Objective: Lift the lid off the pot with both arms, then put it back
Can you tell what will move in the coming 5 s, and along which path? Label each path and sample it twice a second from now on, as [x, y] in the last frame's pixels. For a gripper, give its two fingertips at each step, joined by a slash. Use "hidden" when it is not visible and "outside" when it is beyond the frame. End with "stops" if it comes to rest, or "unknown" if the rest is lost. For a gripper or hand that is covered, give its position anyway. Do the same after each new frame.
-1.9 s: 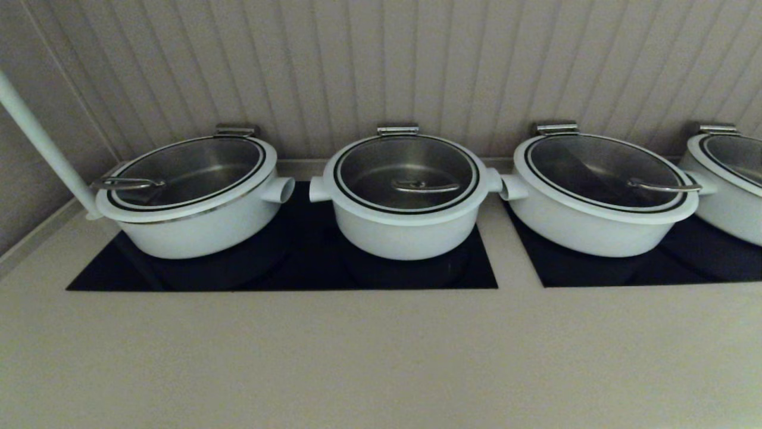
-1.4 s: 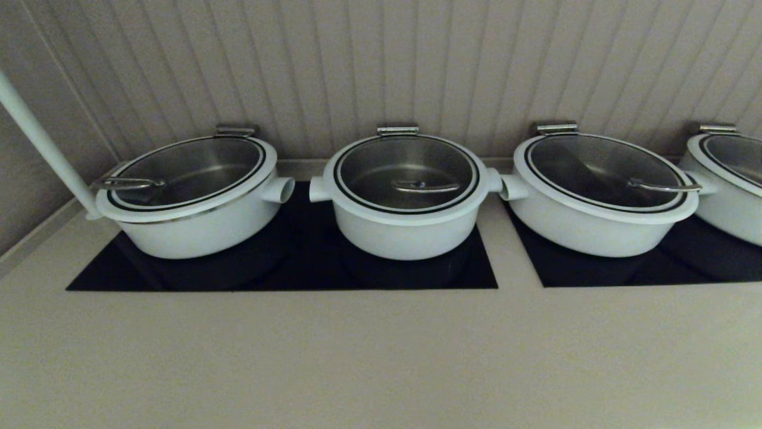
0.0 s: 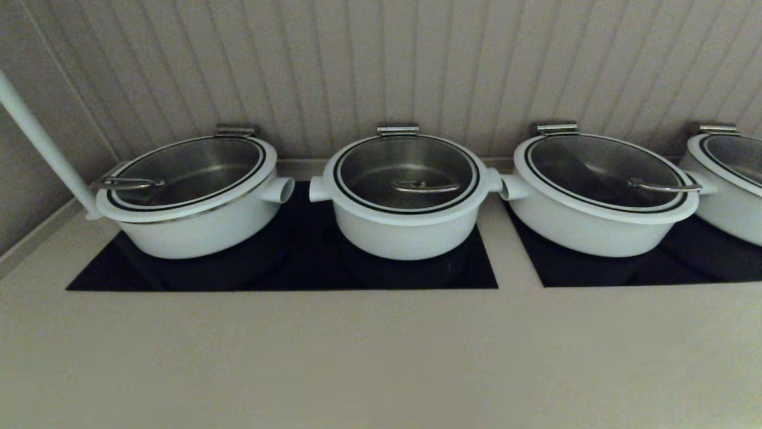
robot's right gripper: outside [709, 275]/[709, 272] [590, 239]/[591, 237] [501, 233]/[502, 232] [455, 204]/[456, 202] [428, 196]/[429, 195] [426, 194]/[427, 193] [422, 173]/[423, 172] [423, 171]/[425, 170] [425, 153]/[426, 152] [427, 151]/[428, 150]

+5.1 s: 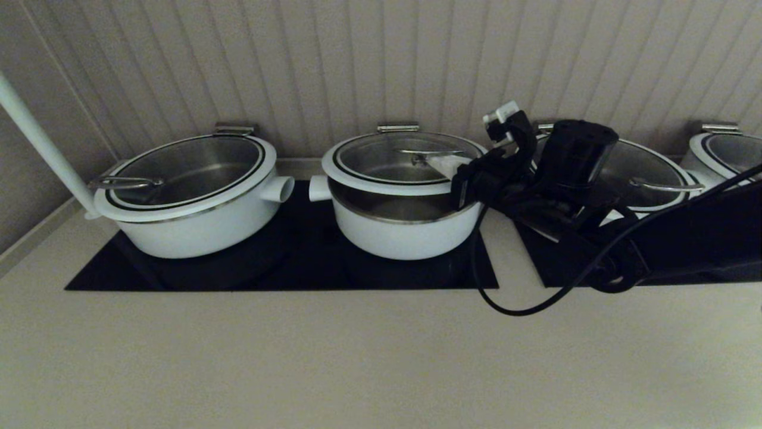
robot's left gripper: outside outside [27, 406]/[30, 408] [155, 291]/[157, 293] [282, 257]/[283, 258] [330, 247]/[331, 248] [355, 229]/[357, 230] [376, 218]/[378, 219] [377, 205]/[379, 205] [380, 200]/[382, 201] [382, 186]/[384, 186]
robot's right gripper: [427, 150]/[429, 149] [428, 151]/[429, 150] [430, 150]/[431, 149] [430, 151]/[432, 150] [428, 146]/[430, 146] [429, 147]/[430, 146] [429, 145]/[431, 144] [431, 143]/[433, 142] [432, 141]/[434, 140] [434, 139]/[435, 138] [435, 135]/[436, 134]

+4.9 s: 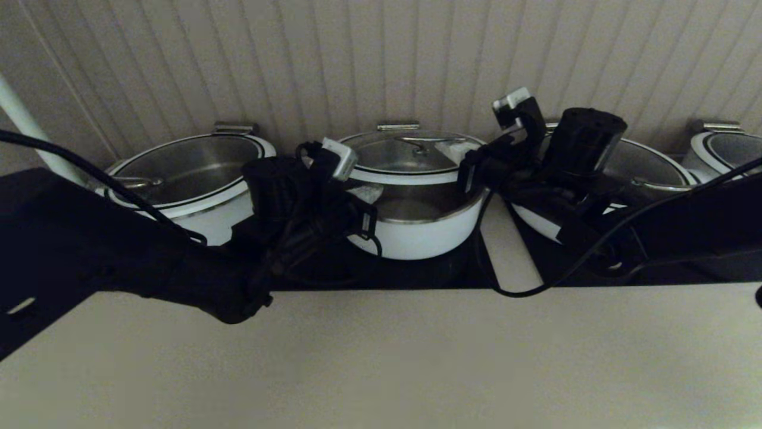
robot's left gripper: [381, 186]/[383, 186] [381, 186]/[383, 186] [381, 186]/[383, 186] [379, 184]/[380, 185] [376, 183]/[378, 183] [376, 183]/[378, 184] [376, 186]/[378, 187] [375, 188]/[376, 189] [366, 187]/[368, 188] [368, 179]/[370, 180] [370, 182]/[371, 183]
robot's right gripper: [435, 135]/[436, 134] [436, 145]/[438, 144] [454, 163]/[456, 162] [510, 177]/[512, 176] [550, 238]/[552, 236] [521, 225]/[523, 224] [493, 225]/[494, 224] [473, 199]/[475, 198] [466, 200]/[467, 199] [464, 203]/[465, 202] [460, 206]/[462, 205]

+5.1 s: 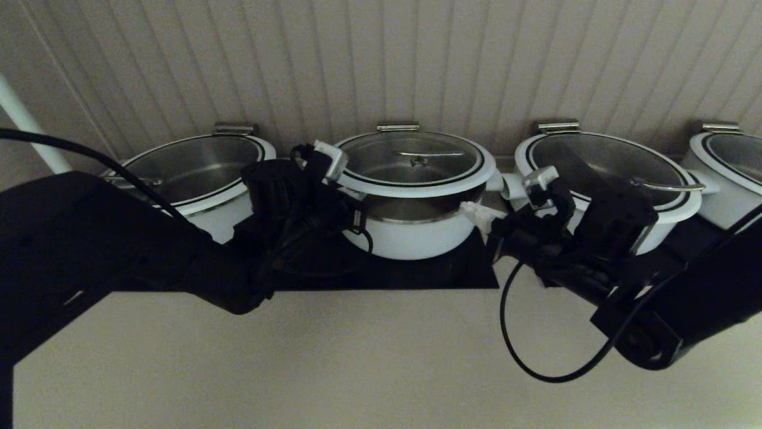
robot's left gripper: [370, 182]/[371, 183] [371, 184]/[372, 185] [371, 187]/[372, 187] [371, 191]/[373, 192] [370, 197]/[372, 198] [367, 204]/[369, 204] [364, 204]/[365, 205] [354, 198]/[355, 198] [314, 202]/[315, 203] [221, 234]/[223, 234] [135, 300]/[138, 301]
robot's right gripper: [459, 203]/[461, 202] [460, 189]/[462, 188] [455, 181]/[457, 181] [454, 173]/[455, 172] [455, 163]/[456, 163] [459, 160]/[460, 159] [460, 155]/[461, 154] [460, 154]/[462, 153] [462, 152]/[463, 152] [467, 151]/[468, 150] [467, 150]/[469, 149]

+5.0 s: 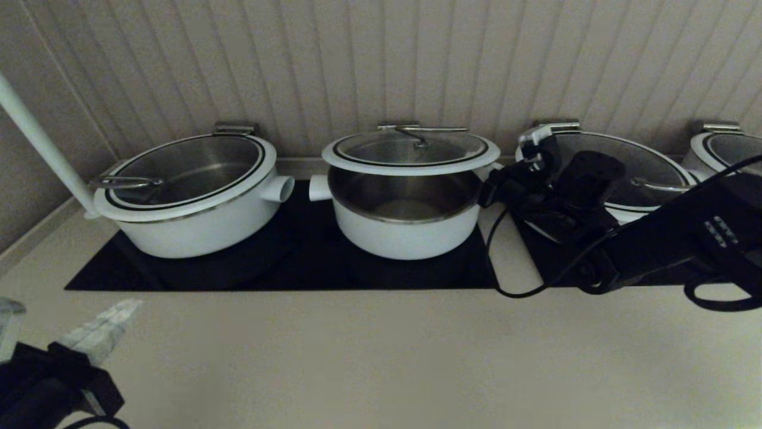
glass lid with white rim and metal handle: [411, 150] [411, 149] [411, 148] [411, 147] [411, 145] [411, 143] [411, 139] [411, 132] [411, 130] [412, 127] [412, 120]
robot's left gripper: [135, 300]/[138, 301] [48, 392]/[51, 392] outside outside outside outside outside outside outside outside outside
robot's right gripper: [467, 150]/[469, 149] [467, 148]/[469, 147] [467, 147]/[469, 146] [467, 146]/[469, 145] [467, 145]/[469, 144] [466, 140]/[467, 140] [466, 139]/[467, 138] [467, 124]/[469, 123] [468, 123]/[469, 122] [470, 121]/[471, 121] [471, 107]/[473, 106]

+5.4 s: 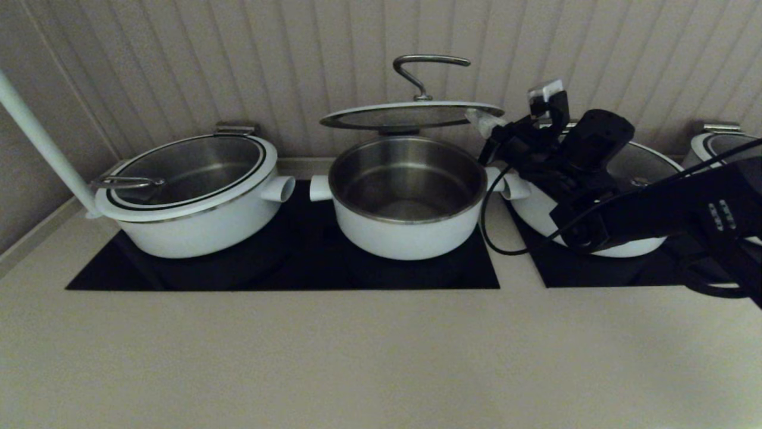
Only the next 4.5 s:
glass lid with white rim and metal handle: [412, 114] [413, 108] [414, 105] [415, 98] [417, 93] [419, 90] [421, 89] [422, 92] [421, 96] [413, 97]
robot's right gripper: [472, 101]/[473, 100] [474, 92]/[475, 91] [475, 87]/[476, 86] [479, 77]/[480, 76] [484, 69]/[486, 68] [494, 63]/[496, 62] [500, 61]/[501, 60] [501, 69]/[502, 68] [508, 80]/[510, 79] [506, 82]/[508, 81]

